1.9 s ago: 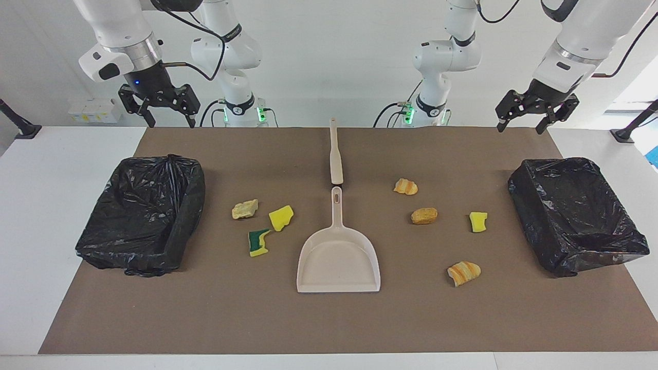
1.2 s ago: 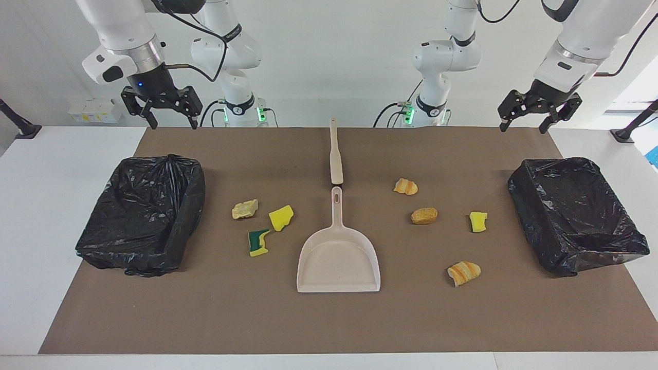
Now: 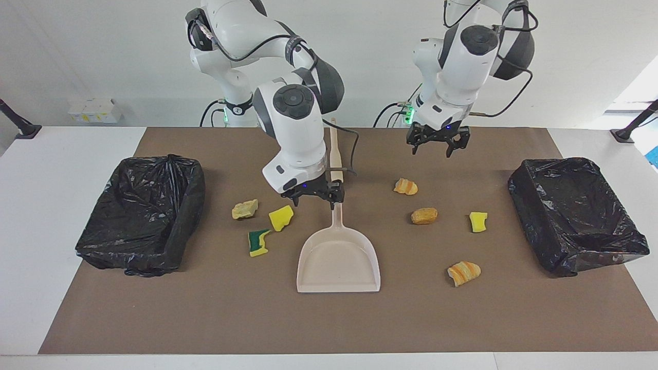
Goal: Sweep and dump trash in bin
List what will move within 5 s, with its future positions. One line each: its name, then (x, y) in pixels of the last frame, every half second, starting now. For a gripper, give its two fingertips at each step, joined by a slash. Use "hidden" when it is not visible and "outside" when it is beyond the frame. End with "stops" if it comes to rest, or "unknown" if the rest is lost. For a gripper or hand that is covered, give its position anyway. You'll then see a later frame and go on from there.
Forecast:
beige dustpan: (338, 254) (338, 254) (338, 254) (338, 256) (323, 259) (285, 250) (278, 236) (301, 219) (332, 214) (346, 205) (349, 196)
beige hand brush: (335, 156) hidden hidden hidden (336, 157) (339, 162) (359, 173) (421, 201) (485, 235) (492, 260) (449, 247)
large striped croissant piece: (464, 272) (464, 272) (464, 272) (464, 272) (464, 272) (464, 272) (464, 272) (464, 272) (464, 272) (457, 272) (430, 267)
robot's left gripper: (416, 153)/(447, 155) (367, 147)/(394, 150) (333, 140)/(358, 145) (321, 137)/(344, 141) (327, 141)/(336, 142) (333, 142)/(340, 143) (346, 150)/(354, 149) (397, 177)/(405, 174) (467, 206)/(474, 203) (492, 231)/(501, 232) (443, 216)/(451, 218)
robot's right gripper: (299, 204)/(332, 208) (326, 211)/(355, 211) (325, 207)/(348, 206) (333, 210)/(343, 210) (318, 212)/(328, 211) (250, 203)/(260, 197) (225, 209)/(232, 200) (247, 205)/(250, 196) (293, 204)/(295, 196) (307, 192)/(309, 184) (310, 180)/(313, 173)

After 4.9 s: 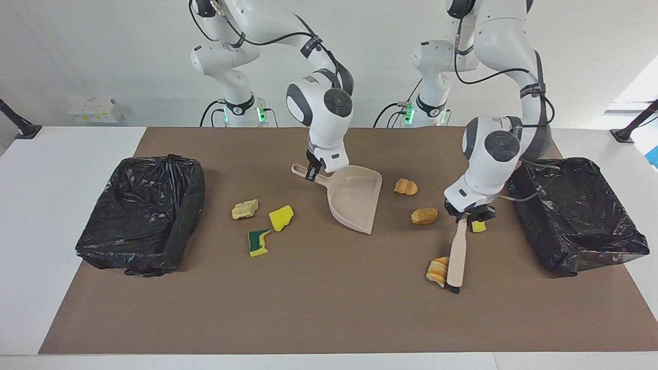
beige hand brush: (458, 253) (419, 228) (476, 221) (507, 214) (461, 210) (406, 203) (379, 196) (410, 216) (419, 234) (410, 229) (380, 209)
brown bread roll: (424, 216) (424, 216) (424, 216) (424, 216) (406, 211) (379, 199) (356, 185) (353, 183) stops
small yellow sponge piece: (478, 221) (478, 221) (478, 221) (478, 221) (440, 219) (394, 212) (362, 206) (380, 215) (390, 220) (387, 215) (371, 195)
large striped croissant piece: (439, 271) (398, 251) (395, 250) (395, 250) (395, 250) (395, 250) (395, 250) (395, 250) (395, 250) (389, 239) (357, 209)
robot's left gripper: (458, 221)/(466, 223) (421, 198)/(429, 200) (470, 188)/(479, 189) (496, 192)/(503, 191) (455, 189)/(462, 188) (394, 177)/(401, 177) (365, 169)/(372, 170) (402, 189)/(409, 189) (418, 214)/(425, 215) (416, 204)/(424, 207) (388, 183)/(395, 186)

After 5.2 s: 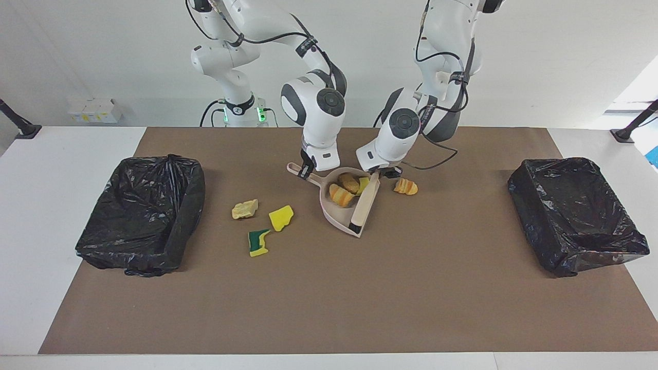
beige dustpan: (343, 197) (344, 195) (347, 188) (347, 188) (347, 188) (347, 189) (346, 191) (330, 193) (255, 190) (166, 181) (133, 180)
beige hand brush: (365, 200) (393, 192) (414, 176) (414, 171) (392, 174) (372, 179) (383, 179) (414, 175) (411, 174) (375, 164) (365, 161)
small striped croissant piece: (406, 187) (406, 187) (406, 187) (405, 187) (380, 189) (358, 198) (357, 205) (339, 210) (254, 211) (161, 201) (143, 204)
brown bread roll: (349, 182) (349, 179) (349, 174) (349, 174) (348, 174) (346, 178) (349, 181) (336, 183) (263, 177) (174, 168) (152, 171)
small yellow sponge piece: (363, 185) (364, 182) (364, 173) (364, 173) (363, 172) (358, 175) (362, 186) (350, 192) (274, 189) (183, 180) (160, 184)
large striped croissant piece: (341, 195) (344, 196) (347, 190) (347, 190) (346, 190) (342, 193) (340, 197) (321, 197) (242, 192) (152, 182) (129, 183)
robot's left gripper: (373, 174)/(380, 177) (387, 166)/(394, 167) (392, 158)/(398, 154) (408, 150)/(414, 147) (381, 155)/(387, 155) (355, 159)/(362, 159) (373, 159)/(380, 159) (398, 152)/(405, 151) (400, 154)/(407, 153) (361, 143)/(367, 143) (355, 141)/(361, 141)
robot's right gripper: (304, 179)/(308, 173) (304, 181)/(307, 174) (308, 183)/(309, 176) (309, 182)/(310, 175) (309, 182)/(310, 175) (308, 182)/(309, 174) (307, 182)/(309, 175) (290, 179)/(293, 171) (212, 164)/(218, 157) (116, 151)/(124, 144) (53, 152)/(63, 145)

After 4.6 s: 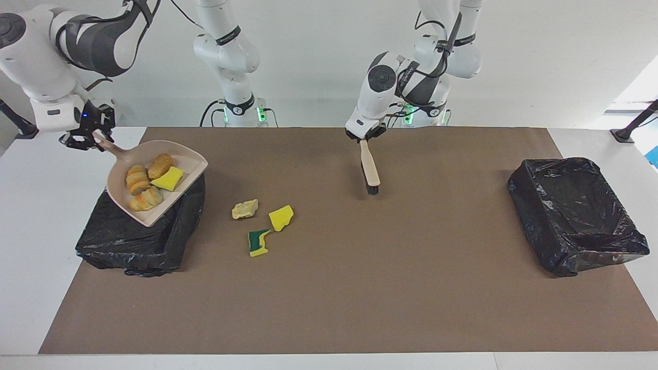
beige dustpan: (151, 179) (129, 180) (107, 182) (87, 181) (76, 174) (71, 163) (103, 152) (198, 183) (282, 213) (337, 237) (370, 242)
small striped croissant piece: (146, 199) (142, 205) (138, 210) stops
brown bread roll: (159, 166) (150, 172) (141, 177) (137, 180) (147, 175) stops
small yellow sponge piece: (168, 179) (159, 185) (150, 192) (143, 196) (141, 195) (138, 195) stops
large striped croissant piece: (137, 180) (127, 184) (117, 188) (112, 191) (118, 190) (122, 187) (129, 186) stops
robot's left gripper: (358, 142)/(365, 142) (354, 141)/(361, 140) (351, 141)/(365, 140) (381, 152)/(407, 150) (441, 149)/(469, 148) (497, 140)/(528, 138) (505, 139)/(538, 137) (512, 139)/(544, 136) (507, 138)/(542, 137) stops
robot's right gripper: (102, 149)/(111, 142) (49, 155)/(59, 147) (31, 159)/(38, 151) (25, 160)/(31, 151) (11, 150)/(17, 141) (6, 138)/(13, 129) (43, 114)/(51, 105) (152, 143)/(162, 137) (261, 163)/(271, 161) (333, 192)/(343, 192) (360, 196)/(369, 195)

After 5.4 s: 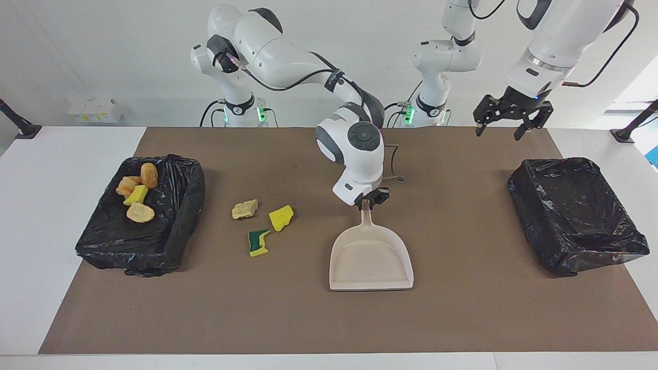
beige dustpan: (370, 252) (371, 253) (371, 253) (371, 253) (371, 253) (371, 253) (371, 253) (366, 253) (364, 257) (372, 256) (374, 236)
beige hand brush: hidden hidden (359, 158) (359, 158) (359, 158) (359, 158) (359, 158) (339, 155) (297, 162) (247, 184) (231, 204)
robot's left gripper: (480, 134)/(516, 137) (469, 141)/(505, 145) (464, 177)/(500, 181) (411, 208)/(445, 215) (368, 211)/(398, 216) (355, 199)/(383, 202) (355, 199)/(377, 202) (356, 204)/(374, 206) (362, 207)/(372, 208) (382, 207)/(392, 210) (408, 191)/(416, 198)
robot's right gripper: (361, 209)/(370, 208) (352, 200)/(379, 198) (345, 156)/(373, 153) (344, 129)/(368, 125) (342, 133)/(366, 129) (350, 136)/(360, 134) (353, 139)/(359, 138) (336, 131)/(343, 130) (295, 135)/(302, 136) (238, 157)/(246, 158) (228, 176)/(236, 177)

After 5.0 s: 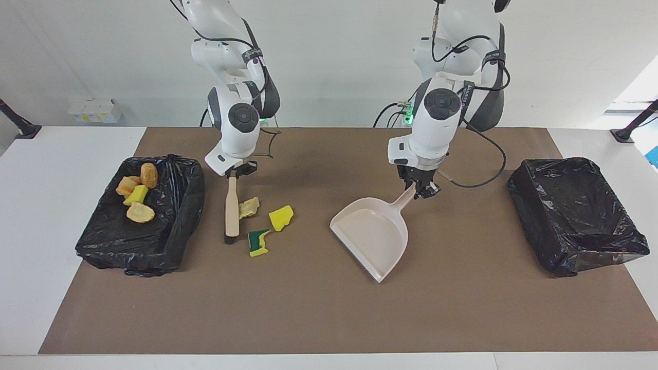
beige dustpan: (374, 233) (372, 212) (356, 207) (351, 207) (351, 207) (351, 206) (351, 208) (351, 210) (346, 205) (341, 198) (341, 197)
beige hand brush: (232, 206) (275, 210) (306, 204) (323, 202) (281, 216) (278, 235) (296, 226) (300, 207) (277, 194) (267, 187) (303, 180)
pale bread chunk: (247, 209) (284, 200) (286, 198) (286, 198) (286, 198) (286, 198) (286, 198) (286, 198) (286, 198) (296, 196) (333, 186)
yellow sponge wedge: (281, 217) (292, 219) (324, 217) (345, 217) (345, 217) (345, 216) (354, 214) (360, 213) (355, 208) (348, 202) (348, 202)
green and yellow sponge piece: (258, 243) (282, 250) (294, 254) (294, 254) (294, 254) (296, 252) (319, 235) (338, 223) (337, 216) (330, 209) (332, 210)
robot's left gripper: (410, 190)/(418, 197) (415, 187)/(419, 195) (399, 187)/(402, 195) (394, 189)/(397, 196) (394, 188)/(397, 196) (394, 188)/(397, 196) (394, 187)/(398, 195) (393, 187)/(398, 195) (391, 187)/(395, 195) (382, 180)/(384, 188) (383, 180)/(386, 187)
robot's right gripper: (230, 177)/(238, 177) (275, 182)/(282, 182) (308, 175)/(315, 175) (325, 170)/(333, 170) (263, 190)/(270, 188) (246, 223)/(253, 219) (276, 197)/(283, 193) (301, 179)/(308, 176) (259, 161)/(268, 161) (261, 158)/(268, 158) (300, 153)/(307, 152)

